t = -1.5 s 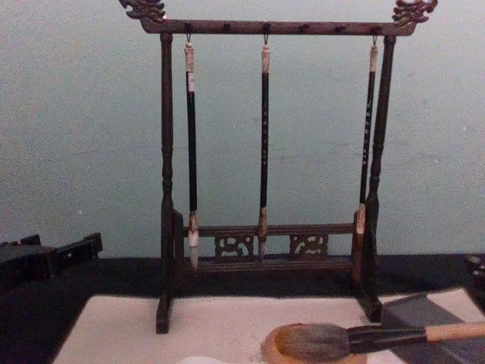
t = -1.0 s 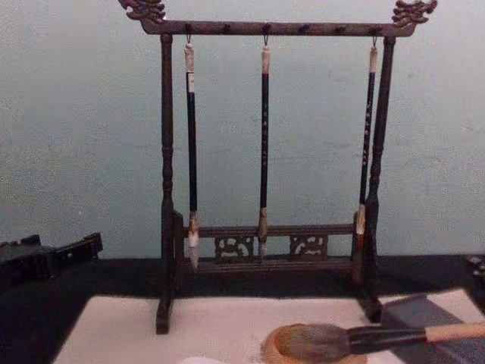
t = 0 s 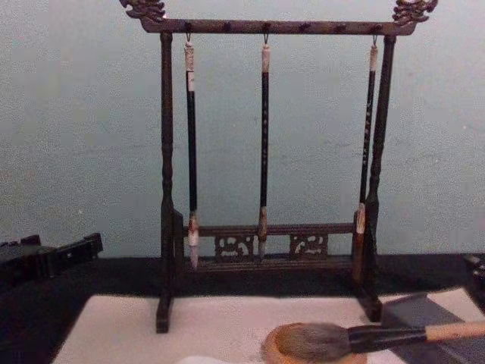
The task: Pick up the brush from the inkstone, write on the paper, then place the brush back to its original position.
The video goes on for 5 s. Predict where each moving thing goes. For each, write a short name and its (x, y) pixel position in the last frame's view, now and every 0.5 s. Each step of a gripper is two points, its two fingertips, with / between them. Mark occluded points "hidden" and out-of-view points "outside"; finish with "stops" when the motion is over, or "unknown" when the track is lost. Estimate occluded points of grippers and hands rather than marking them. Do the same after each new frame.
right gripper: (475, 277)/(467, 261) outside outside outside outside outside outside outside outside outside (483, 337)/(475, 307)

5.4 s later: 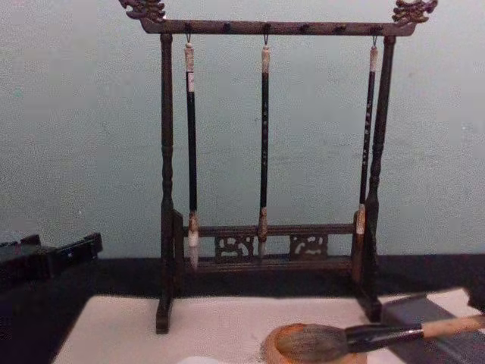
large calligraphy brush with wooden handle: (386, 334) (386, 332) (386, 330) (386, 329) (386, 328) (386, 328) (386, 328) (386, 324) (386, 322) (385, 316) (383, 302)
right gripper: (482, 329)/(471, 300) (483, 324)/(477, 300) (482, 311)/(465, 291) (478, 308)/(462, 291) (474, 304)/(459, 291) (471, 301)/(457, 291) (469, 299)/(458, 290) (476, 300)/(465, 293) (483, 291)/(480, 281) (464, 268)/(464, 261) (442, 242)/(449, 237)

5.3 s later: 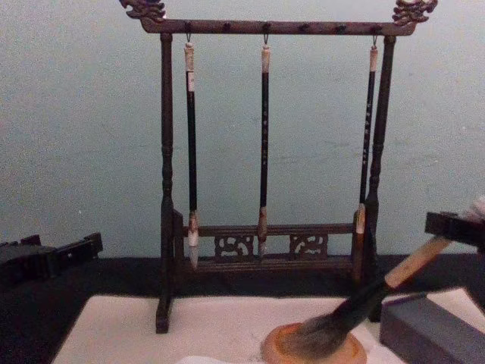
large calligraphy brush with wooden handle: (382, 286) (378, 265) (355, 266) (324, 271) (282, 303) (270, 338) (295, 354) (335, 352) (365, 337) (337, 302) (294, 339)
right gripper: (428, 224)/(441, 220) (416, 206)/(426, 199) (391, 200)/(400, 191) (355, 199)/(362, 186) (307, 231)/(314, 213) (291, 275)/(297, 253) (323, 299)/(328, 277) (372, 298)/(377, 277) (406, 283)/(411, 263) (374, 249)/(380, 228) (323, 289)/(329, 265)

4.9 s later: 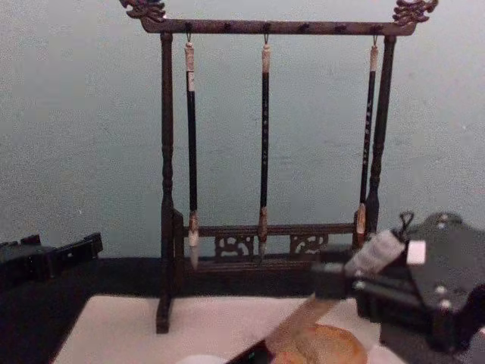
large calligraphy brush with wooden handle: (286, 334) (326, 358) (350, 347) (372, 327) (384, 317) (359, 350) (359, 358) (375, 351) (383, 331) (379, 295) (375, 259)
right gripper: (316, 281)/(323, 258) (349, 320)/(353, 295) (382, 306)/(386, 282) (415, 278)/(420, 256) (431, 266)/(436, 244) (378, 317)/(382, 287) (380, 324)/(383, 295) (419, 302)/(422, 278) (440, 274)/(443, 256) (433, 237)/(437, 223) (427, 200)/(431, 191)

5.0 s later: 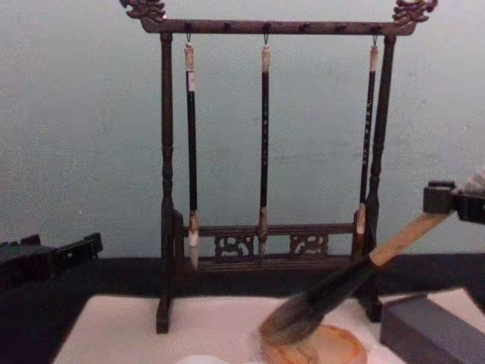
large calligraphy brush with wooden handle: (375, 259) (385, 255) (392, 256) (392, 267) (388, 279) (388, 286) (386, 295) (386, 301) (386, 303) stops
right gripper: (427, 200)/(431, 191) (439, 197)/(444, 190) (447, 201)/(452, 195) (447, 212)/(452, 206) (445, 223)/(450, 217) (448, 230)/(452, 224) (448, 240)/(453, 234) (455, 245)/(459, 240) (455, 246)/(459, 242) (455, 247)/(459, 243) (454, 252)/(459, 248)

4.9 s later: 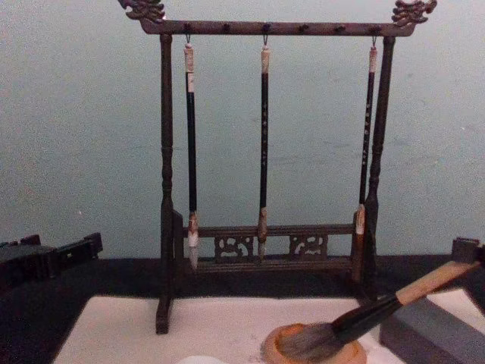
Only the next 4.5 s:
large calligraphy brush with wooden handle: (386, 305) (386, 306) (386, 305) (386, 304) (386, 308) (386, 330) (386, 337) stops
right gripper: (454, 251)/(458, 246) (456, 258)/(460, 254) (456, 262)/(462, 257) (452, 263)/(462, 256) (454, 266)/(470, 254) outside outside outside outside (449, 254)/(468, 207)

